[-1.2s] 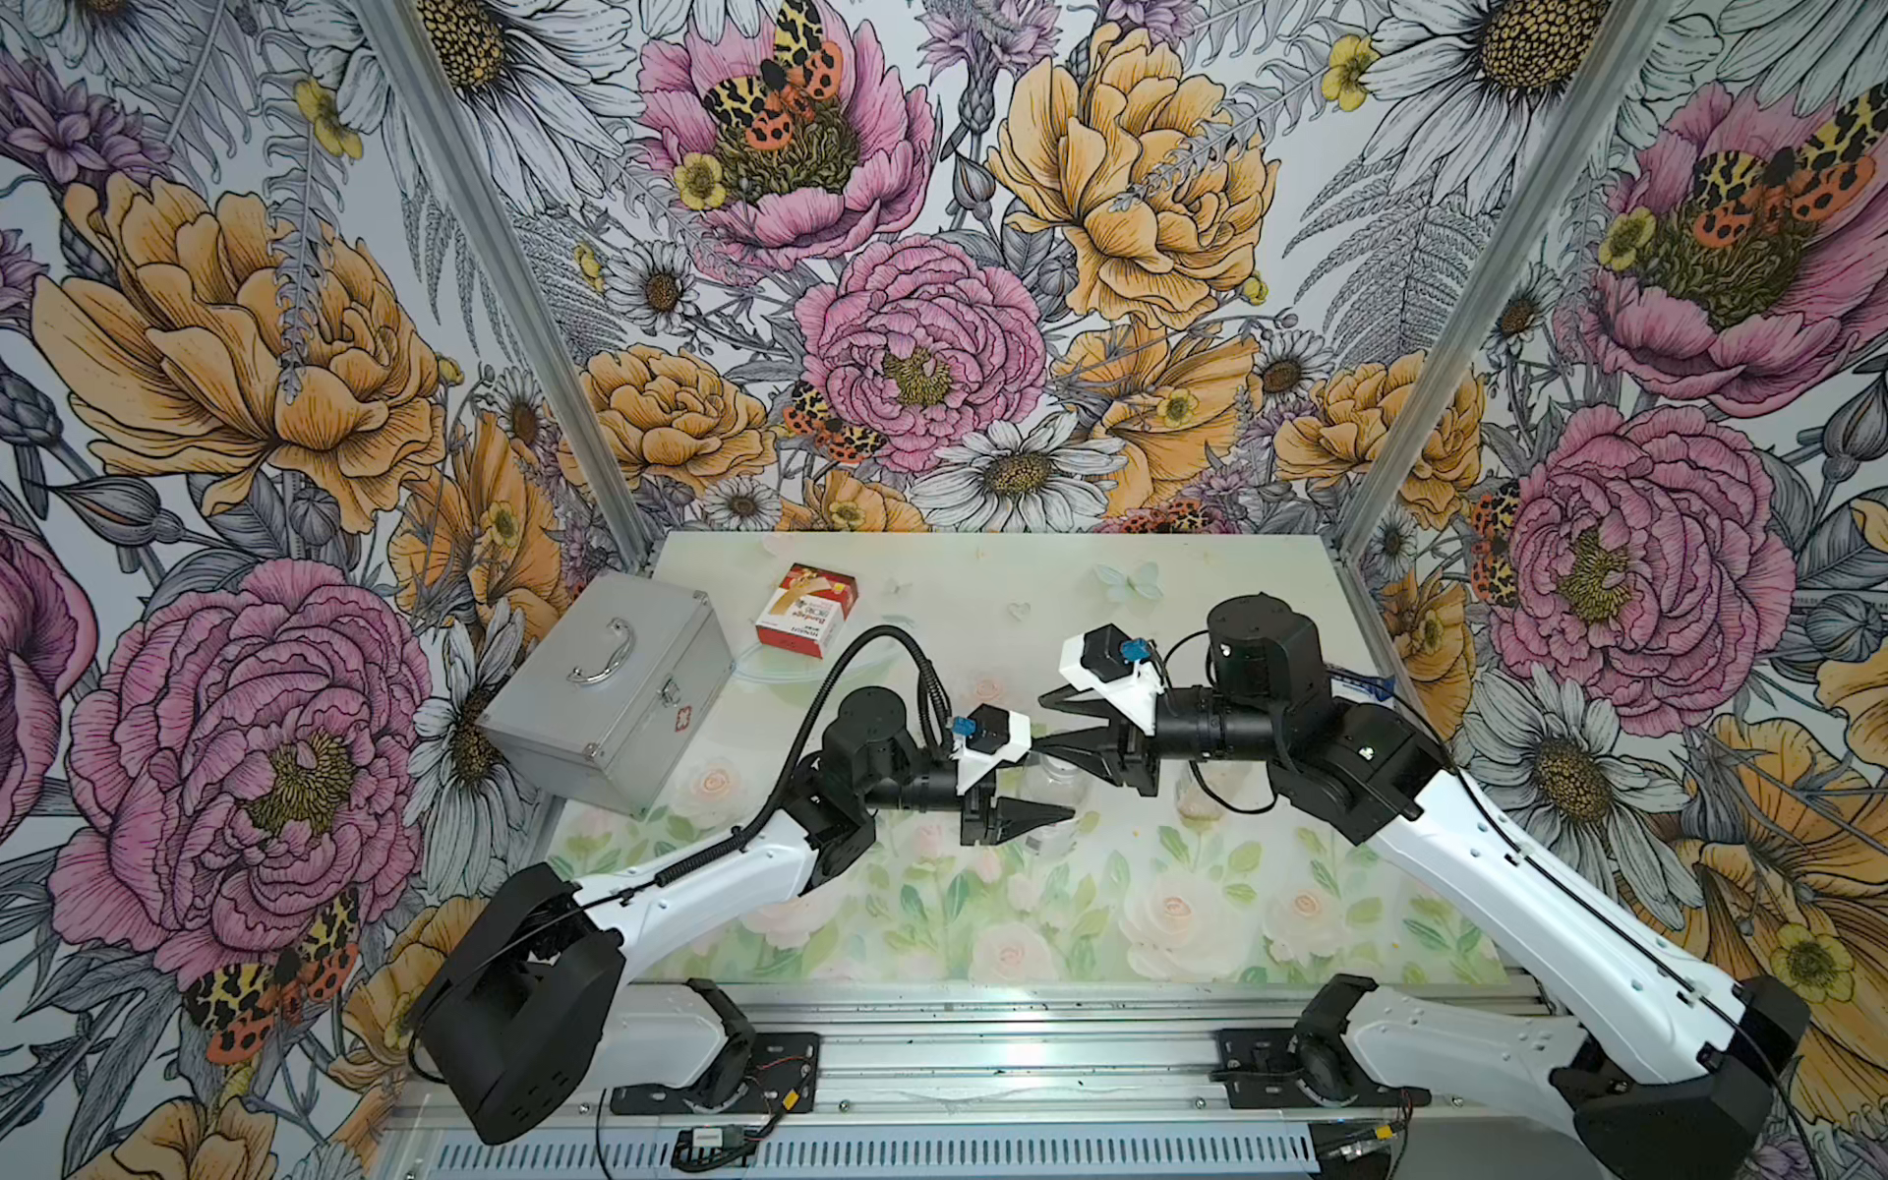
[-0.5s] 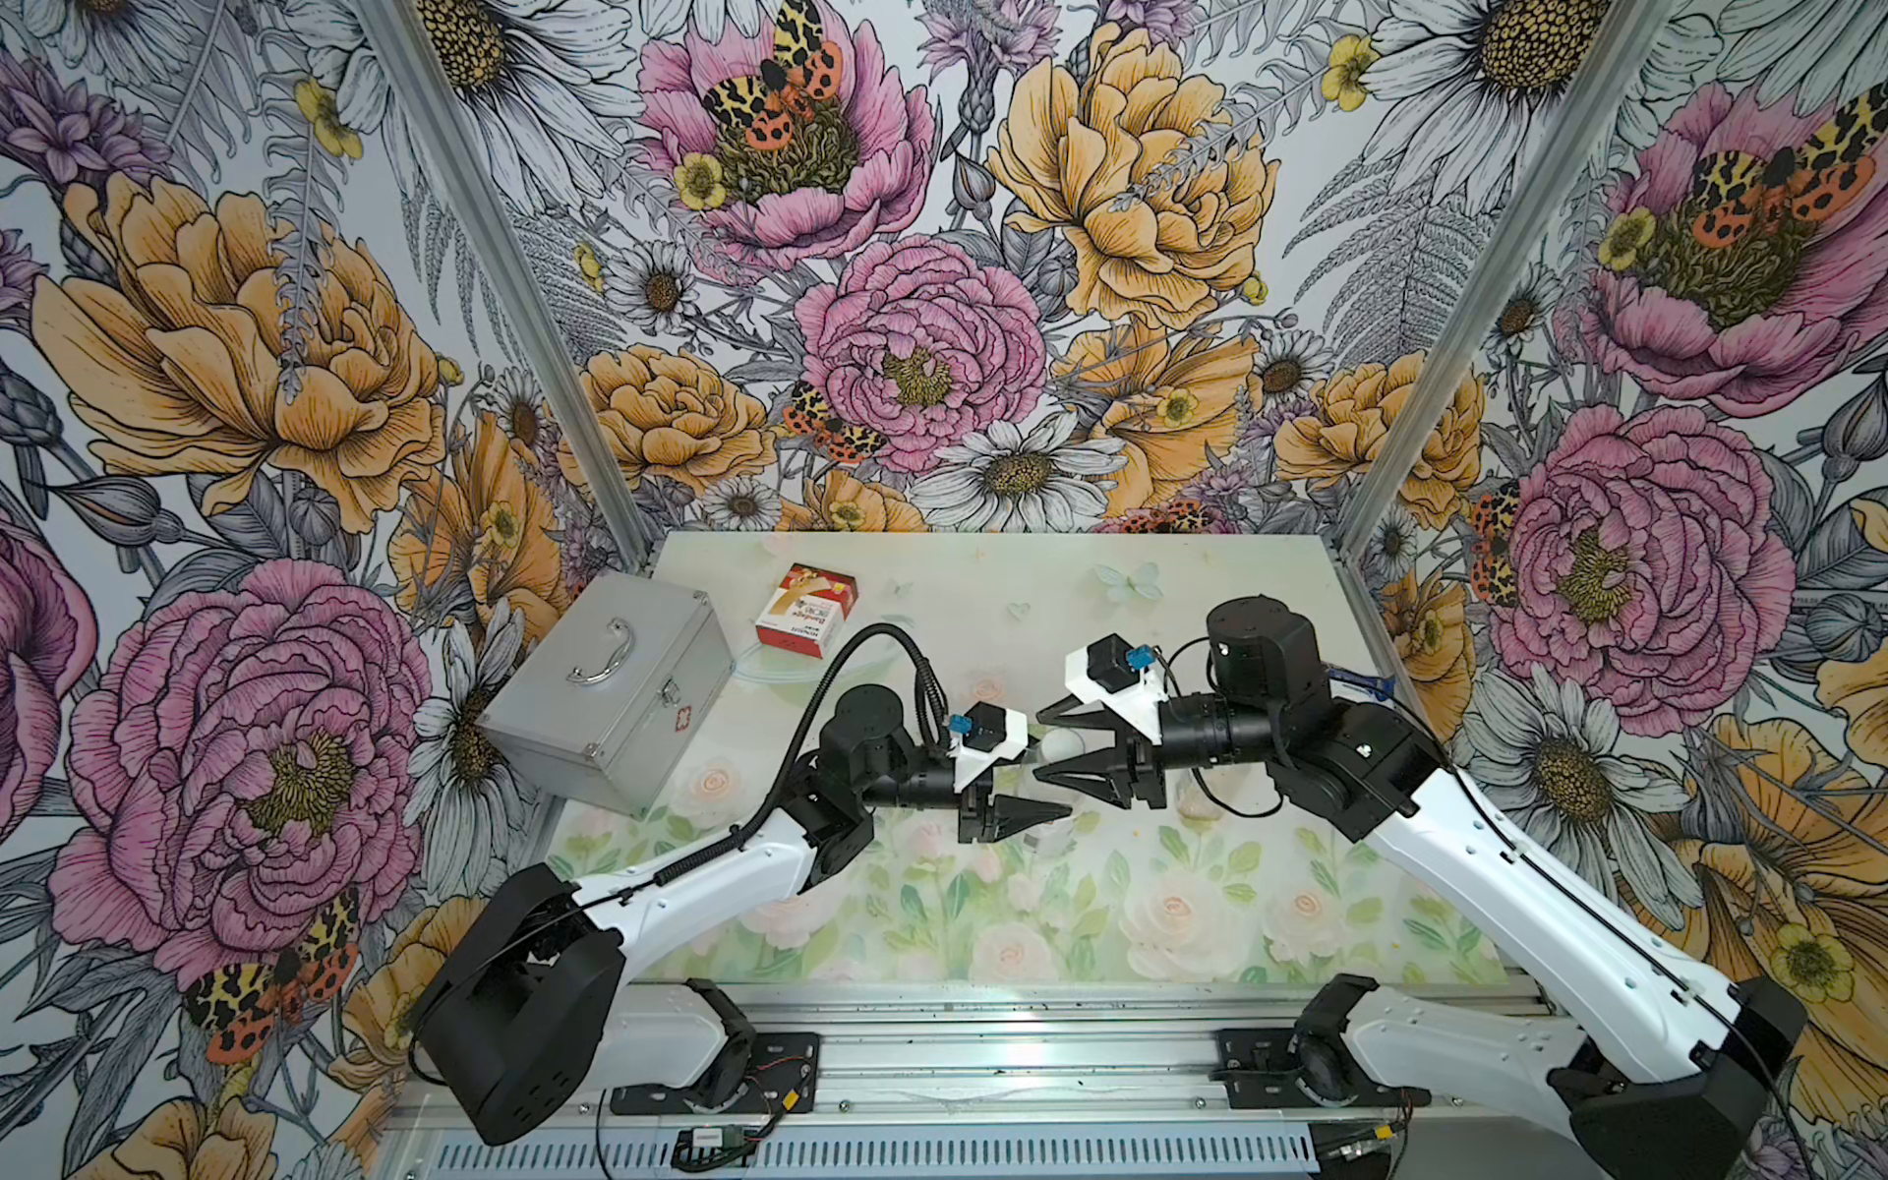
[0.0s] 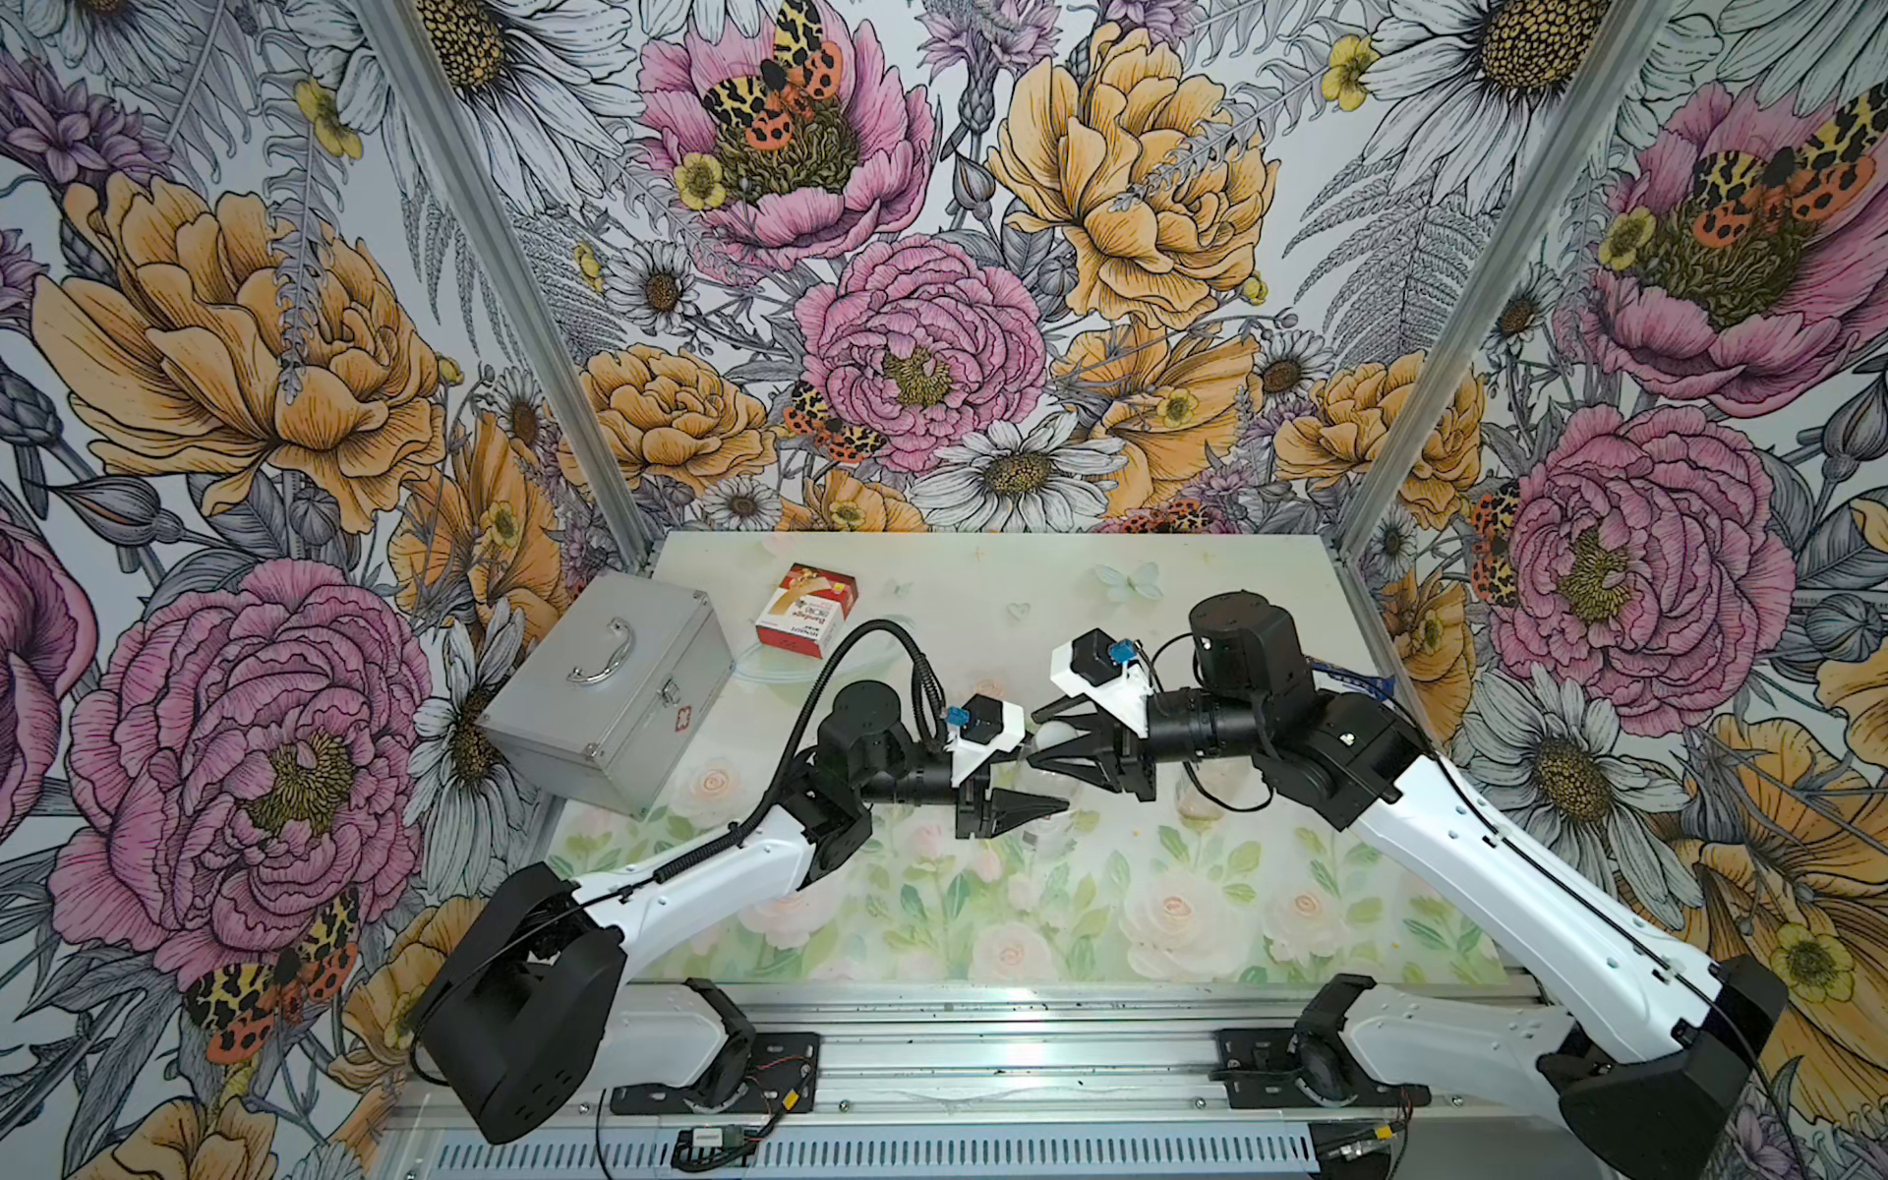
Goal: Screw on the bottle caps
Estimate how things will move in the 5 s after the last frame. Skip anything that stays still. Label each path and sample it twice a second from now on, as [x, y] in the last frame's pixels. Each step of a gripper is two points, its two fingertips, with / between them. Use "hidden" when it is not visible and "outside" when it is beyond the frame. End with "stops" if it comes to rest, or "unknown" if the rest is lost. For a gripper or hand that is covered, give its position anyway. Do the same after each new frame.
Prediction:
clear round bottle with white cap: [1041, 779] [1030, 756] [1024, 740] [1023, 752] stops
clear capped bottle with green label: [1215, 764] [1215, 764] hidden hidden hidden [1215, 764] [1215, 764] [1208, 764] [1171, 767] [1139, 767] [1115, 767]
robot's left gripper: [1063, 754]/[1068, 805] [1040, 724]/[1059, 764] [1032, 705]/[1056, 744] [1024, 729]/[1048, 764] [1022, 732]/[1047, 768] [1021, 729]/[1053, 779] [1013, 701]/[1056, 769] [966, 682]/[1021, 748] [886, 675]/[955, 720] [765, 696]/[843, 695] [729, 691]/[809, 682]
robot's right gripper: [1028, 759]/[1032, 725] [999, 710]/[1023, 687] [1026, 741]/[1065, 704] [1063, 743]/[1109, 701] [1084, 746]/[1136, 708] [1143, 689]/[1228, 678] [1214, 662]/[1299, 677] [1211, 719]/[1263, 727] [1183, 729]/[1216, 730] [1110, 731]/[1150, 727] [1120, 691]/[1203, 682]

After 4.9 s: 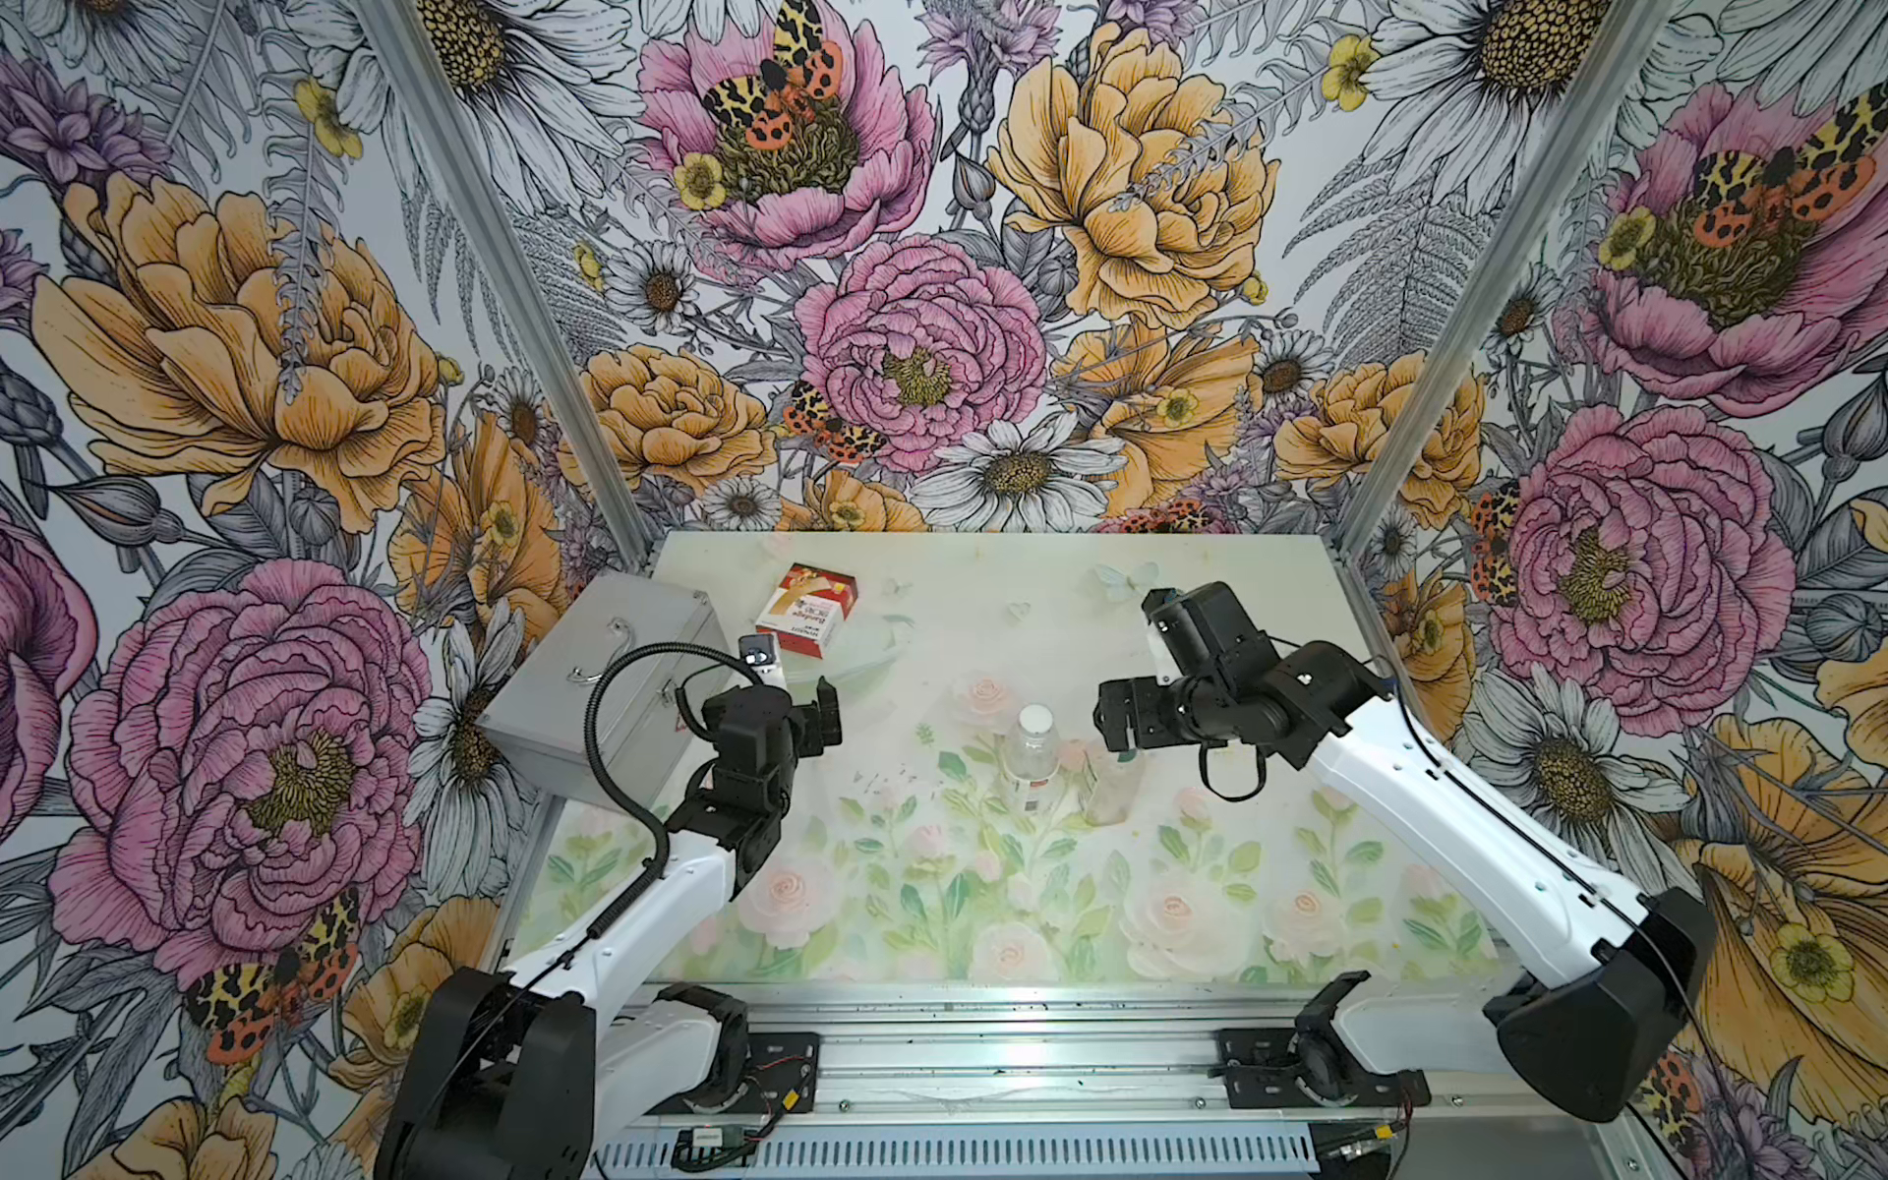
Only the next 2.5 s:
robot's right gripper: [1097, 718]/[1176, 709] [1240, 661]/[1332, 670] [1266, 718]/[1349, 734] [1226, 694]/[1301, 700] [1240, 682]/[1317, 693] [1241, 682]/[1317, 693]

